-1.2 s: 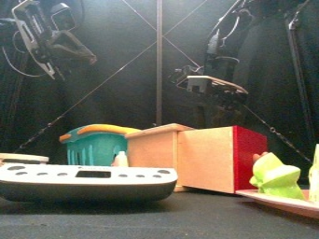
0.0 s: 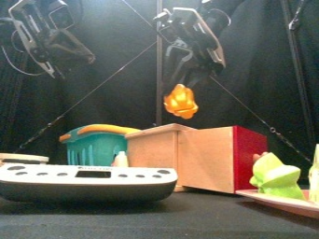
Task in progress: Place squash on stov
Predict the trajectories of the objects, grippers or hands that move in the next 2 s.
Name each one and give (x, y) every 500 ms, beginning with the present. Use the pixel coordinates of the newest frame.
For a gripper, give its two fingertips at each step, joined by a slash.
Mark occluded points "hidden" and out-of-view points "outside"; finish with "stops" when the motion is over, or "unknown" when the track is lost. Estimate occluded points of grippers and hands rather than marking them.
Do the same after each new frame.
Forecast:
orange toy squash: (181, 102) (142, 117) (110, 131) (107, 143) (101, 149)
left gripper: (94, 58)/(91, 62) (82, 61)/(79, 66) (72, 64)/(69, 69) stops
right gripper: (166, 95)/(183, 95) (125, 107)/(146, 109) (92, 119)/(115, 122) (89, 130)/(115, 135) (90, 133)/(119, 147)

